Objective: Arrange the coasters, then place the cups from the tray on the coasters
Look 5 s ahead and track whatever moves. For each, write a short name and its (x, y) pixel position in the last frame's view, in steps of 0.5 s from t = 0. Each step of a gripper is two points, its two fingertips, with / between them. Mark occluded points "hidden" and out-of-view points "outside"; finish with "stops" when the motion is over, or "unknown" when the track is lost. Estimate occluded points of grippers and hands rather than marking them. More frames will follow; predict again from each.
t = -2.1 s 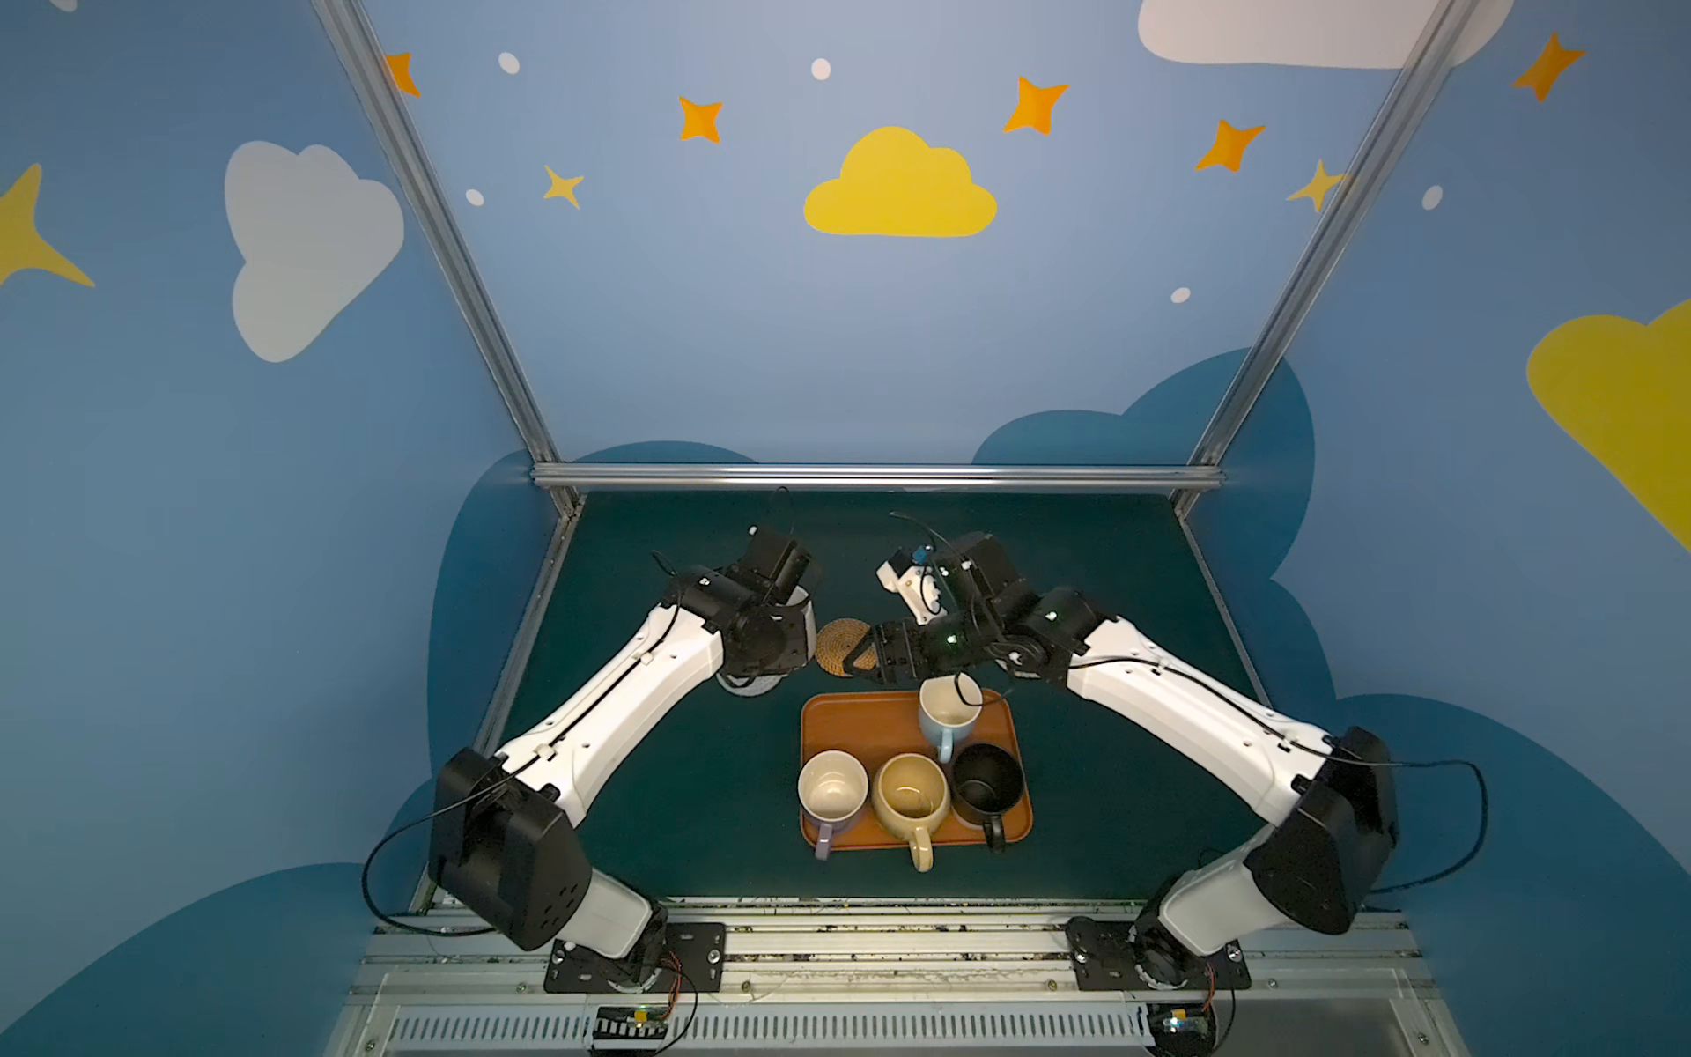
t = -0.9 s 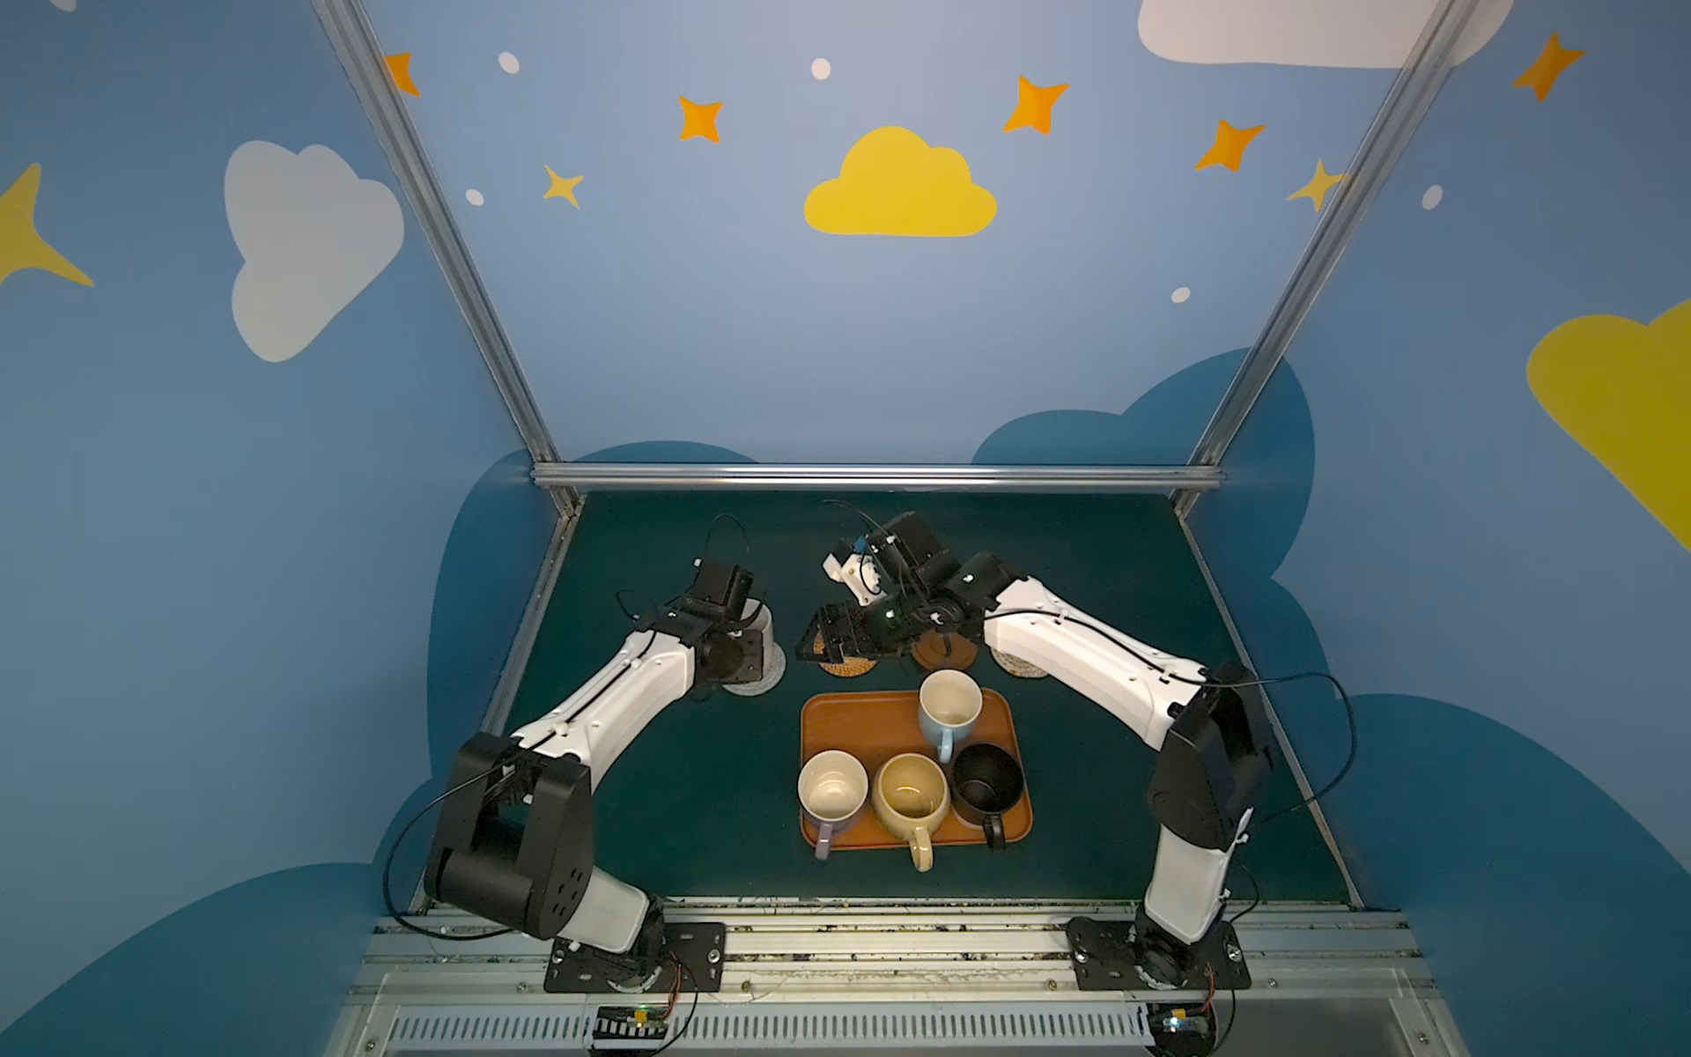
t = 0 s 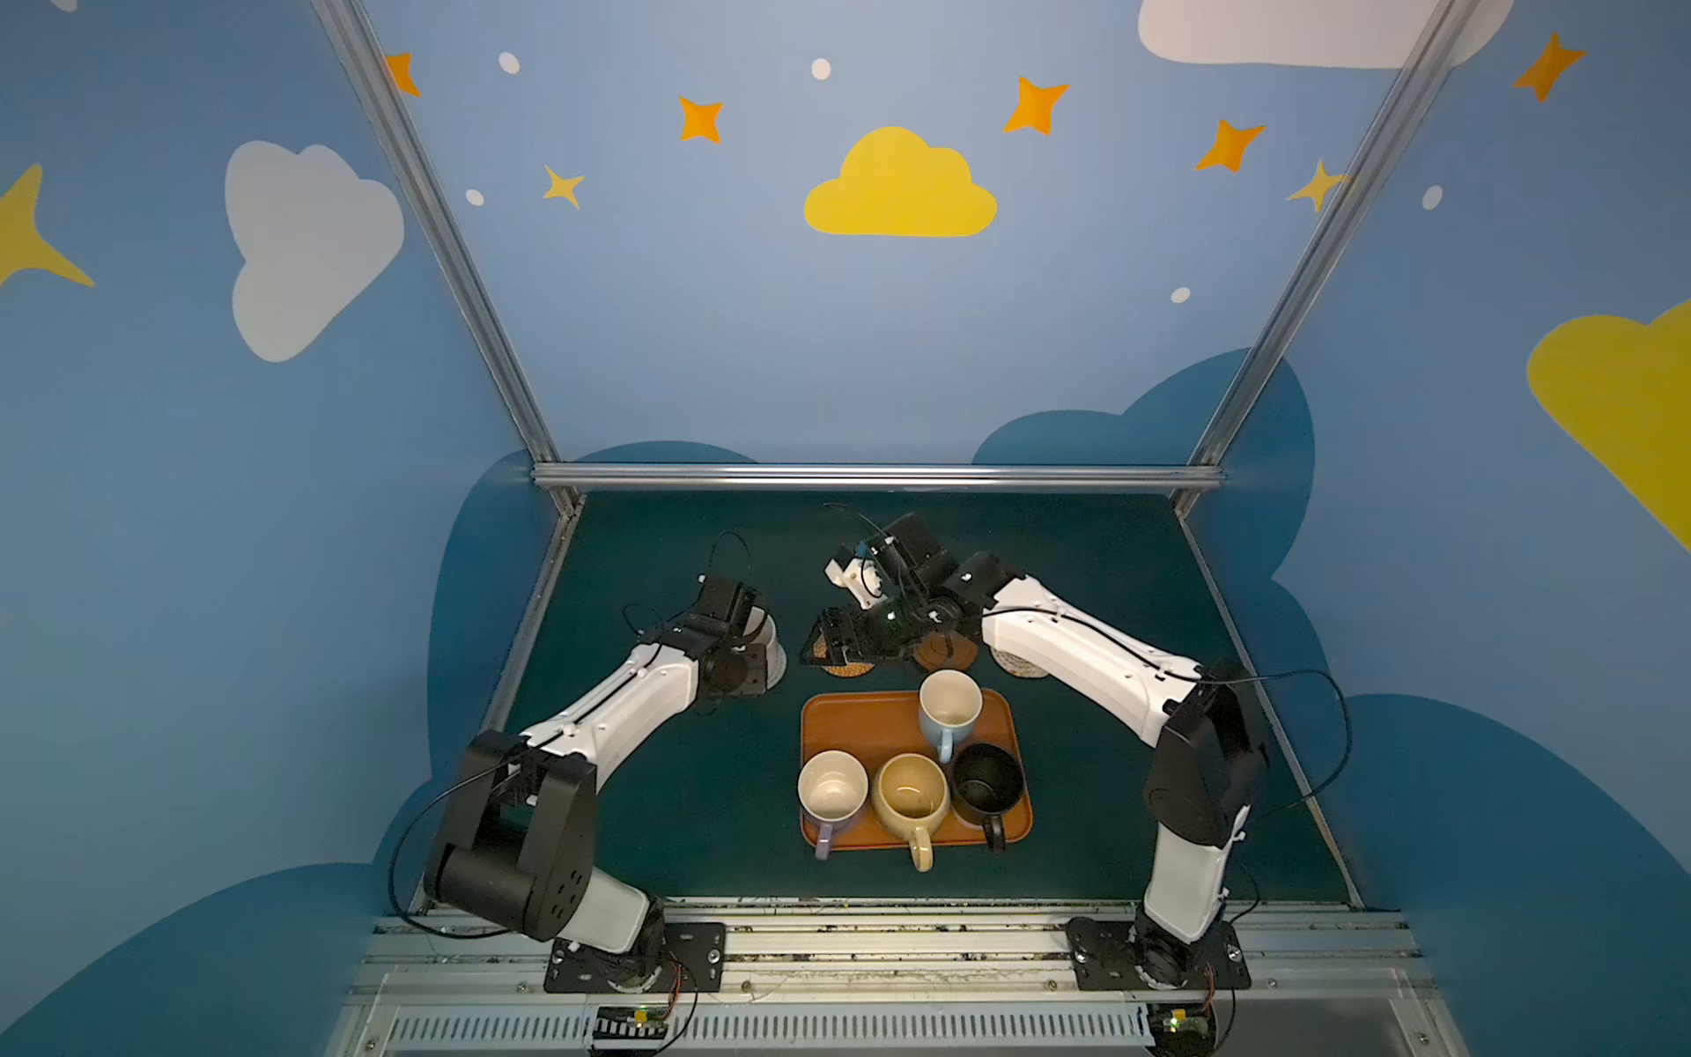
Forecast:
light blue mug: (948, 713) (948, 713) (948, 713) (948, 713) (948, 712) (946, 708) (946, 708) (948, 706) (933, 686) (906, 654) (875, 625)
robot's left gripper: (733, 676)/(753, 675) (703, 667)/(767, 659) (739, 632)/(804, 622) (821, 664)/(877, 647) (820, 702)/(874, 679) (824, 700)/(881, 682) (824, 702)/(882, 683) (825, 701)/(883, 684) (826, 700)/(884, 683) (812, 676)/(868, 657) (783, 645)/(839, 622)
robot's right gripper: (802, 657)/(845, 655) (831, 667)/(880, 664) (900, 687)/(955, 682) (935, 722)/(976, 722) (934, 731)/(965, 730) (940, 729)/(963, 728) (939, 732)/(959, 731) (946, 730)/(953, 730) (946, 727)/(954, 727) (927, 695)/(935, 694) (869, 650)/(876, 649)

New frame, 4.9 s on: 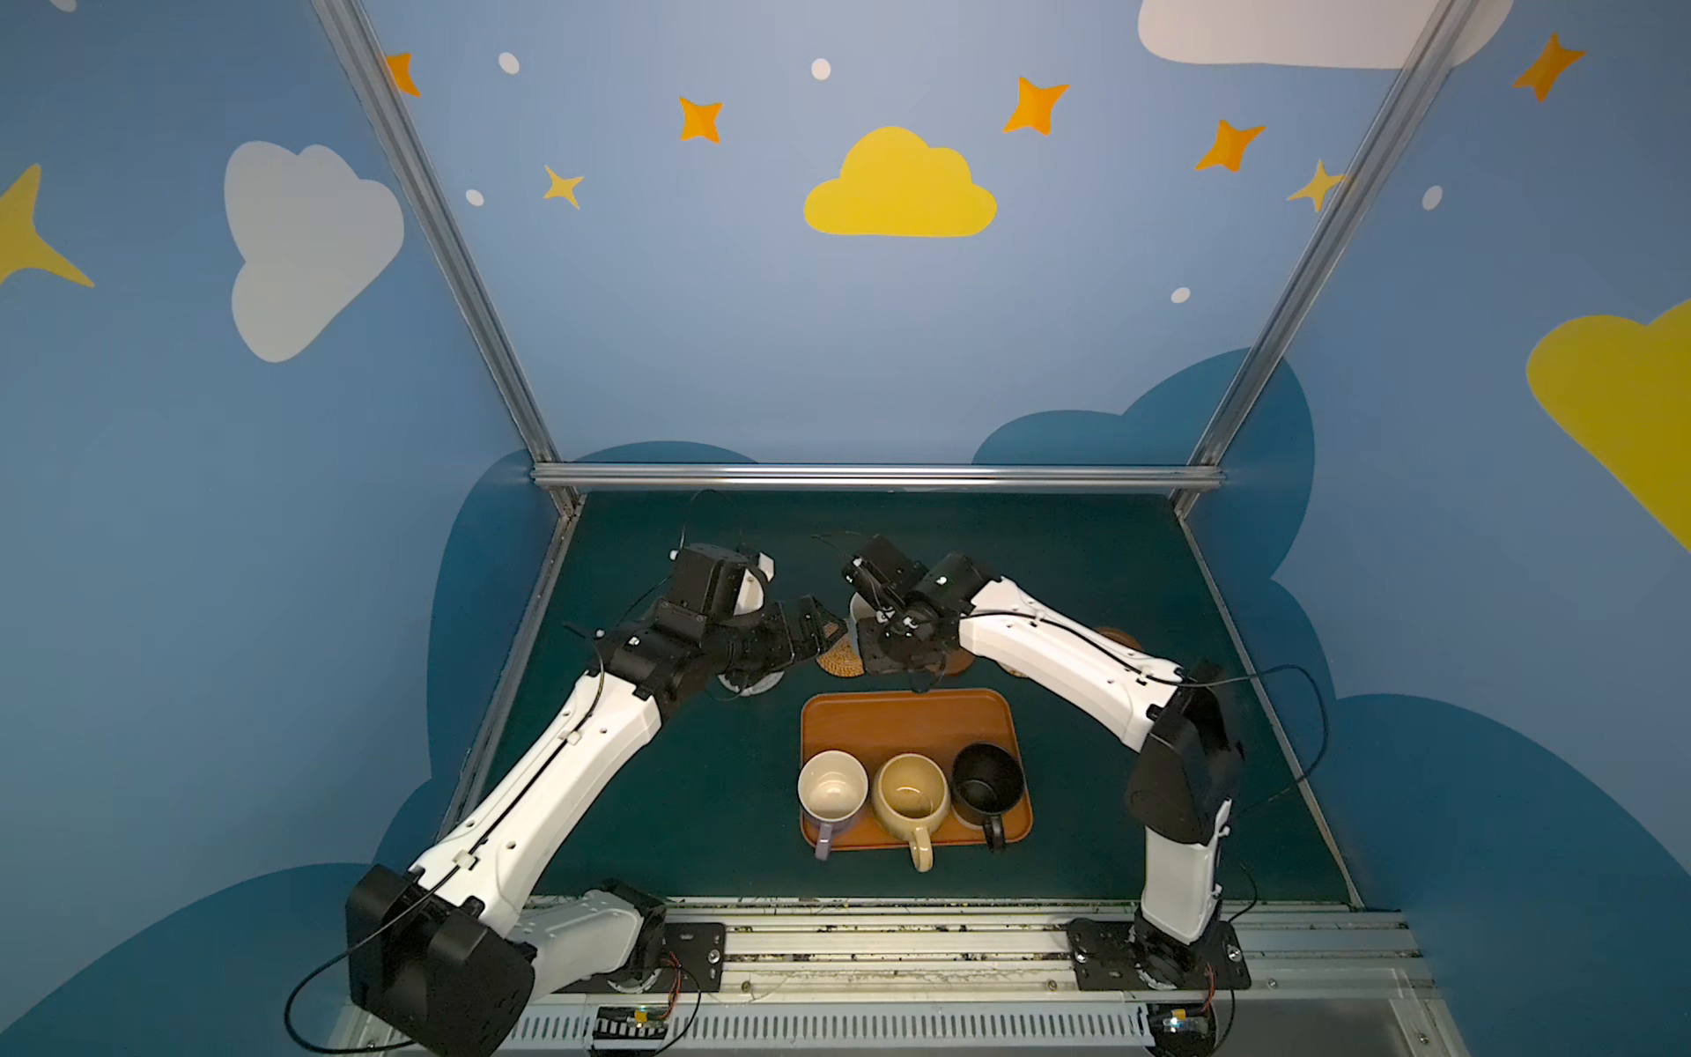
robot's left gripper: (790, 651)/(843, 627) (751, 656)/(804, 628) (747, 670)/(796, 637) (747, 675)/(795, 641) (746, 679)/(794, 645) (771, 731)/(830, 715) (773, 770)/(840, 784) (785, 800)/(845, 835) (791, 807)/(831, 830) (805, 807)/(824, 818) (811, 805)/(818, 808)
robot's right gripper: (879, 657)/(886, 656) (852, 648)/(859, 647) (848, 649)/(855, 648) (847, 656)/(854, 656) (835, 664)/(869, 660) (828, 650)/(884, 644) (884, 671)/(940, 663) (910, 697)/(963, 689) (921, 703)/(973, 693) stops

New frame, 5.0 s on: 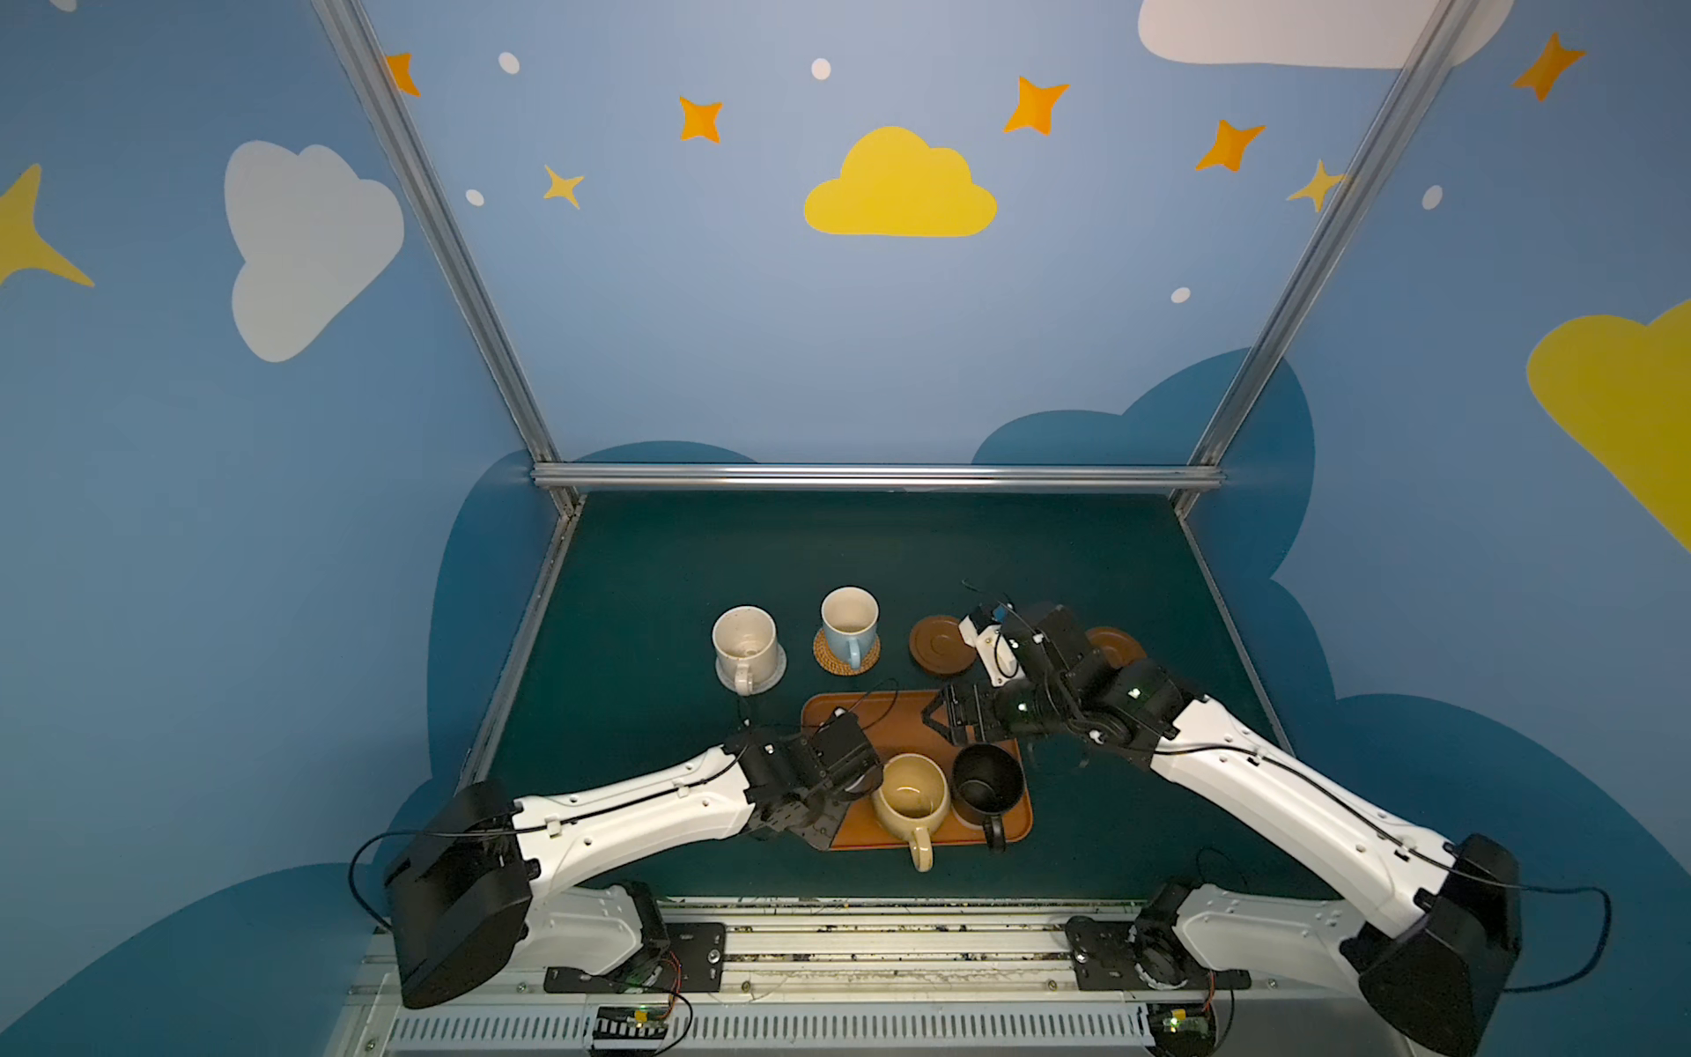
lavender mug: (835, 782) (837, 771) (857, 739) (886, 681) (921, 638) (946, 623) stops
robot's left gripper: (811, 805)/(818, 808) (809, 798)/(816, 802) (823, 762)/(830, 765) (859, 715)/(866, 717) (904, 671)/(912, 673) (937, 650)/(944, 651) (949, 643)/(955, 644) (943, 647)/(949, 648) stops
robot's right gripper: (925, 715)/(975, 706) (925, 700)/(974, 689) (928, 694)/(978, 684) (944, 660)/(998, 652) (991, 631)/(1044, 630) (1025, 618)/(1077, 626) (1022, 632)/(1072, 641) stops

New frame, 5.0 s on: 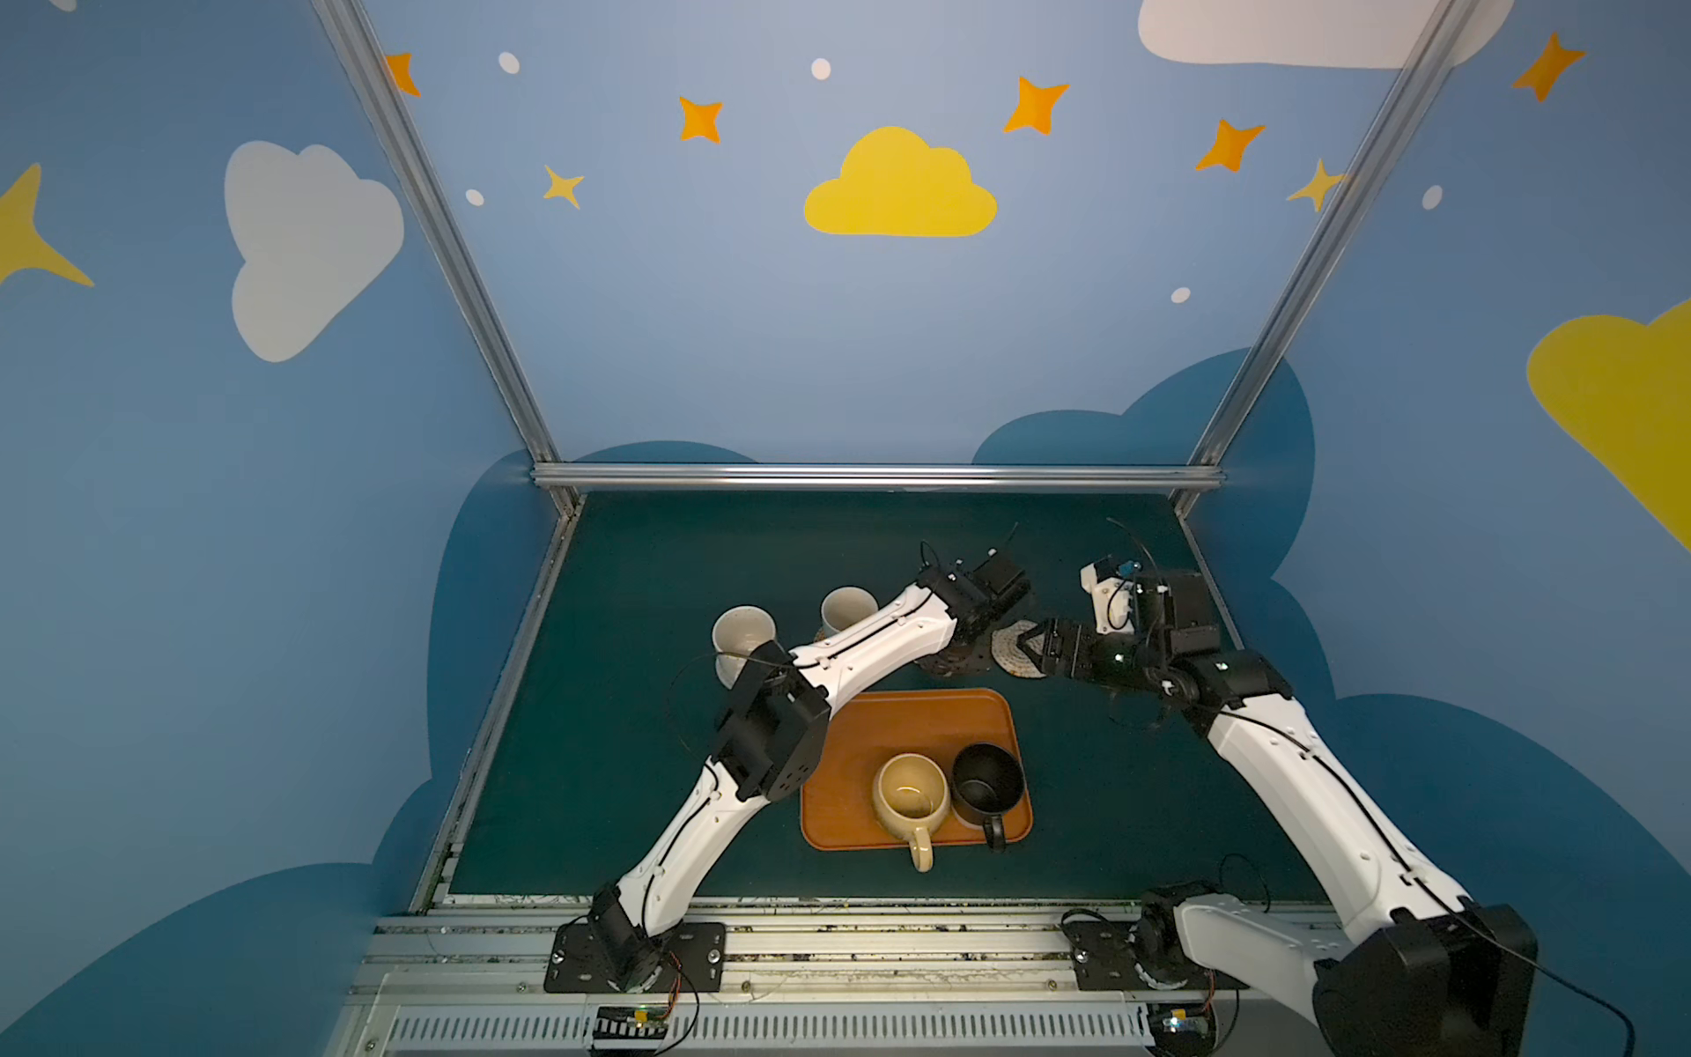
beige mug: (912, 801) (912, 801) (912, 801) (912, 801) (912, 801) (912, 801) (909, 798) (906, 798) (898, 790) (893, 778) (915, 728)
robot's left gripper: (937, 654)/(959, 656) (919, 645)/(971, 648) (869, 610)/(936, 603) (830, 645)/(888, 637) (822, 724)/(876, 711) (813, 738)/(868, 722) (810, 758)/(863, 740) (806, 777)/(858, 755) (807, 776)/(859, 754) (812, 758)/(863, 738) (829, 709)/(875, 694)
robot's right gripper: (1022, 639)/(1072, 648) (1018, 648)/(1064, 652) (962, 724)/(1012, 709) (921, 807)/(966, 773) (915, 831)/(949, 806) (914, 852)/(939, 834) (917, 844)/(944, 828) (923, 845)/(934, 837) (917, 834)/(926, 828) (912, 816)/(921, 811) (930, 770)/(939, 766)

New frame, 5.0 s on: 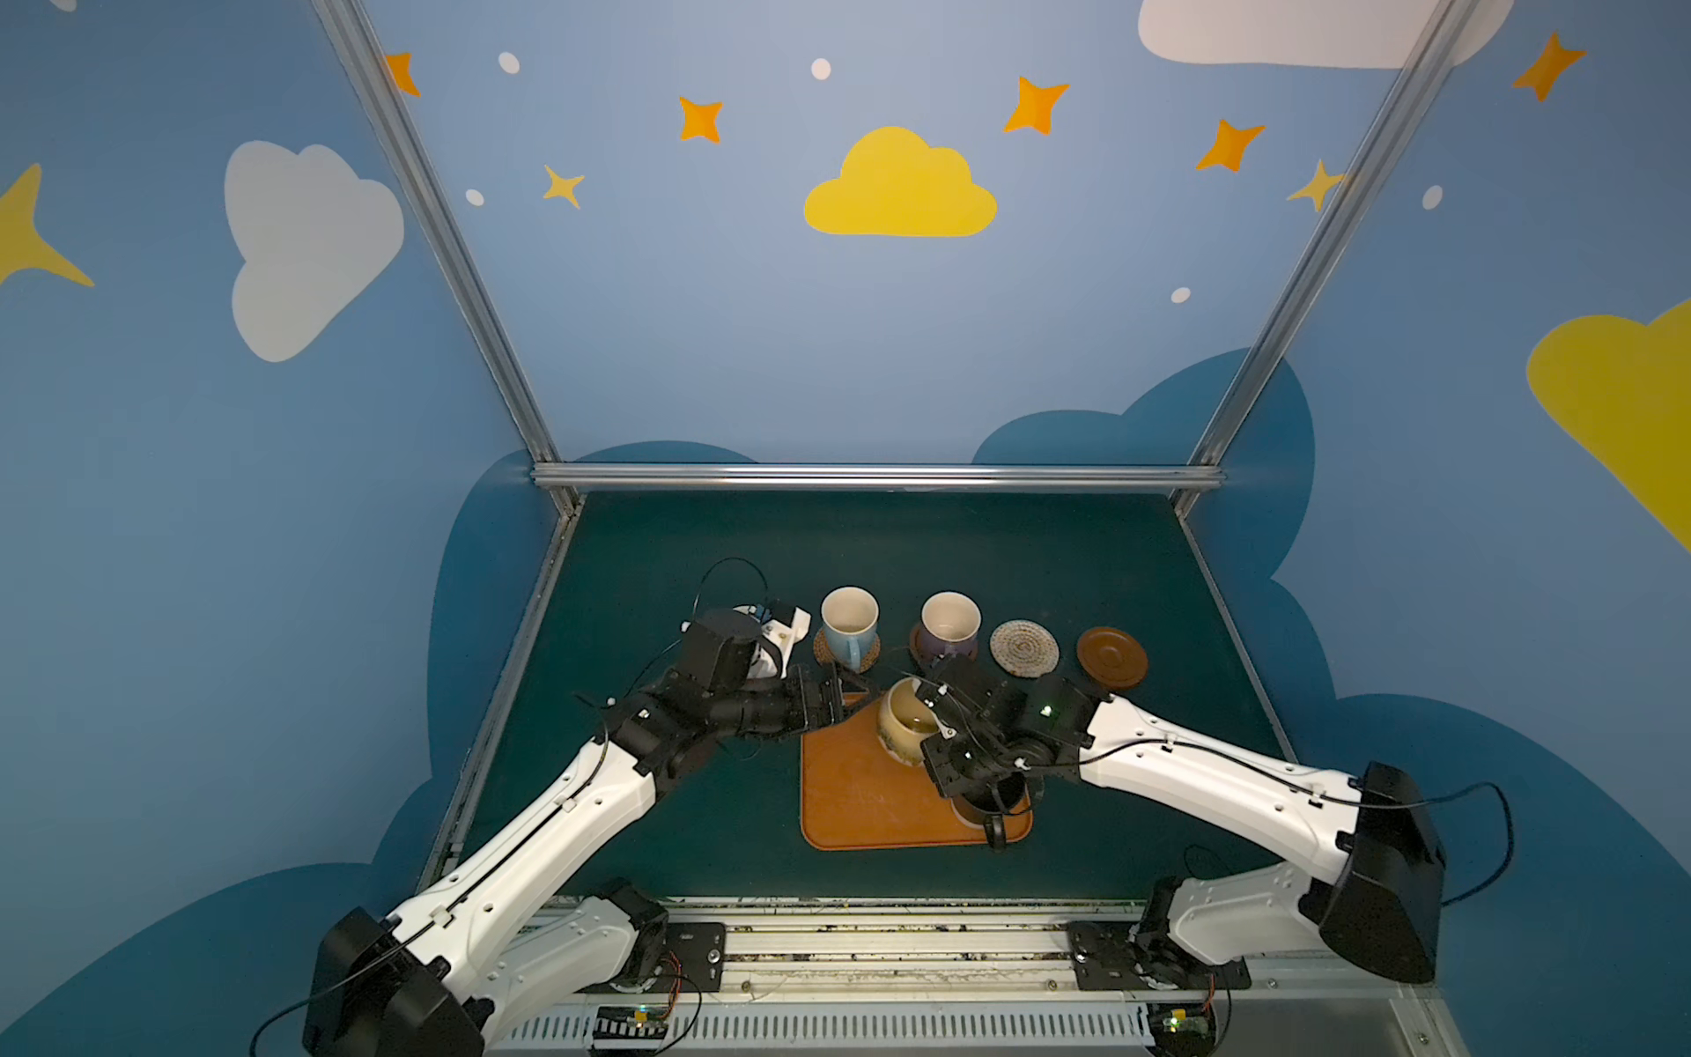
beige mug: (917, 724) (972, 662) (1026, 628) (1043, 619) (1036, 626) stops
robot's left gripper: (831, 705)/(876, 690) (867, 640)/(914, 624) (899, 620)/(955, 610) (934, 635)/(989, 623) (945, 628)/(999, 615) (951, 631)/(1004, 616) (950, 630)/(1003, 615) (947, 634)/(1001, 620) (942, 638)/(996, 625) (923, 627)/(978, 618) (891, 645)/(944, 647)
robot's right gripper: (931, 767)/(940, 763) (978, 705)/(988, 703) (1033, 667)/(1044, 667) (1041, 657)/(1051, 658) (1036, 659)/(1046, 660) (1029, 652)/(1038, 652) (1028, 661)/(1037, 661) (1029, 669)/(1038, 669) (1029, 671)/(1048, 671) (1023, 667)/(1060, 669) (1006, 707)/(1065, 706)

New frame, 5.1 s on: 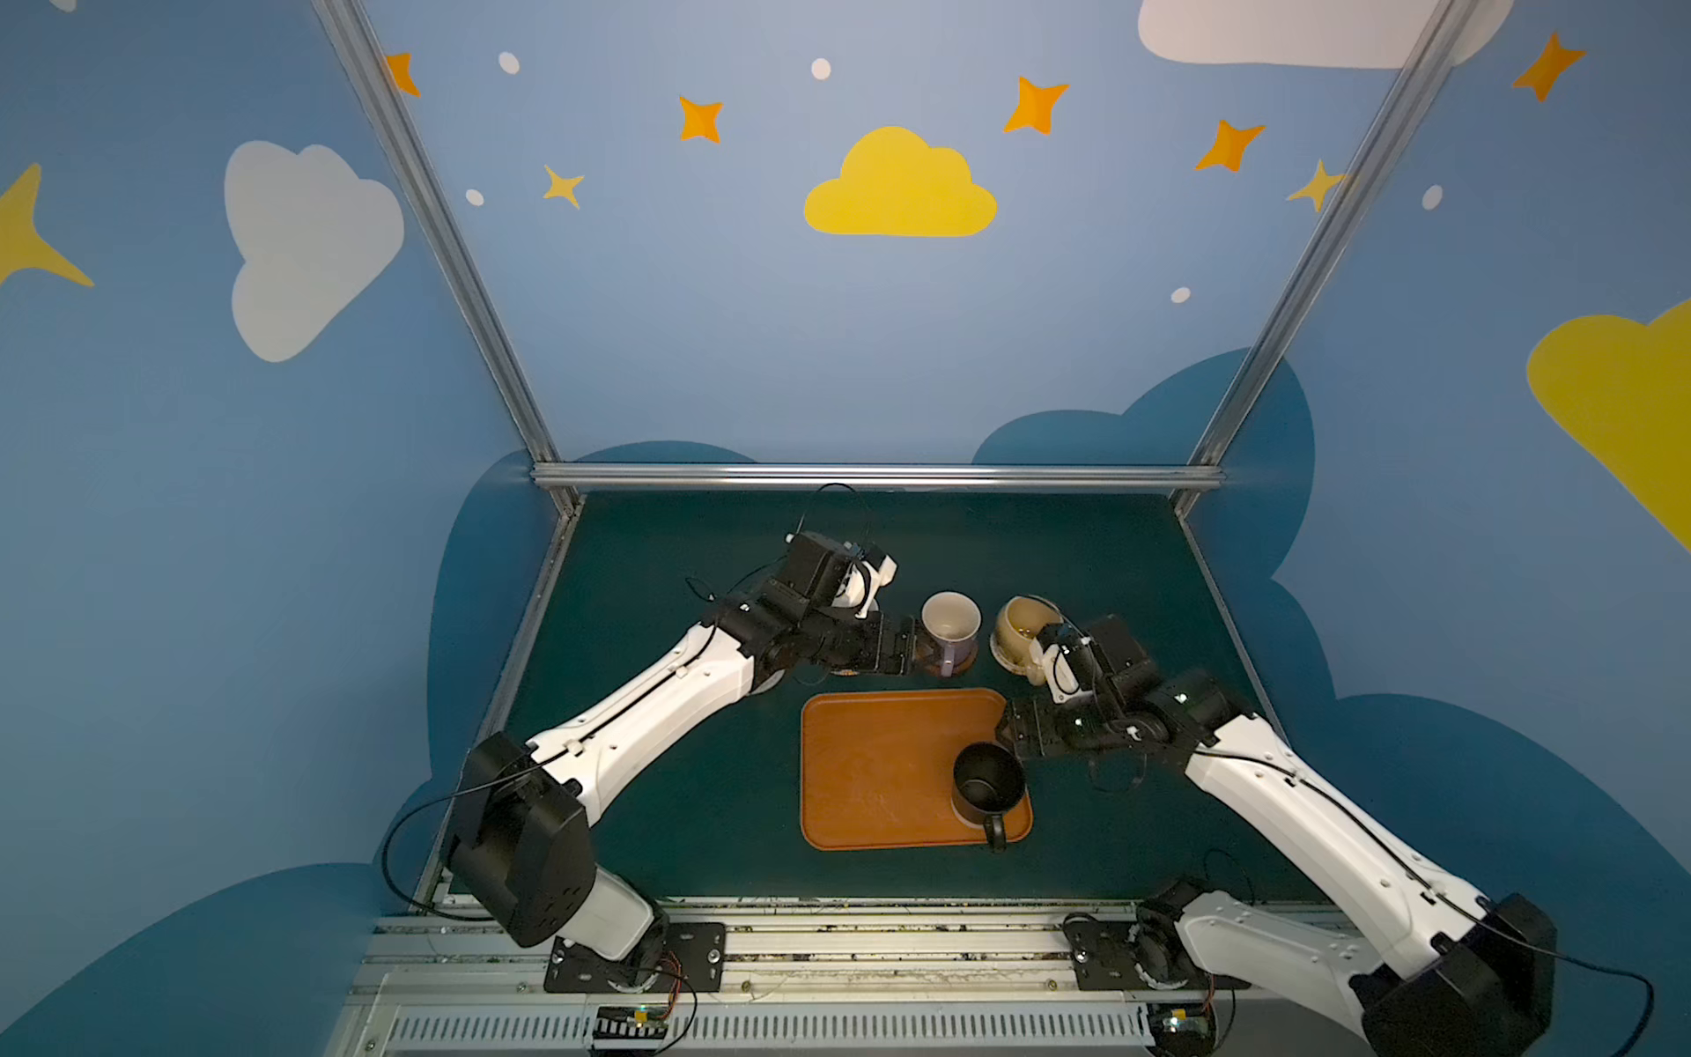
black mug: (986, 787) (986, 787) (986, 786) (988, 781) (988, 776) (988, 763) (1002, 710) (1035, 635) (1084, 591) (1130, 590) (1139, 605)
robot's left gripper: (884, 651)/(938, 653) (874, 698)/(927, 696) (860, 721)/(914, 718) (850, 746)/(904, 735) (861, 749)/(915, 739) (872, 715)/(925, 704) (890, 685)/(940, 673) (916, 636)/(964, 628) (947, 609)/(997, 600) (976, 618)/(1028, 610) (987, 637)/(1038, 628)
robot's right gripper: (1000, 732)/(1056, 728) (978, 811)/(1031, 797) (981, 828)/(1023, 817) (987, 828)/(1008, 822) (991, 823)/(1000, 821) (994, 813)/(1002, 809) (1004, 753)/(1012, 750) (1036, 676)/(1045, 674) (1084, 623)/(1093, 624) (1124, 622)/(1133, 624) (1130, 634)/(1138, 637)

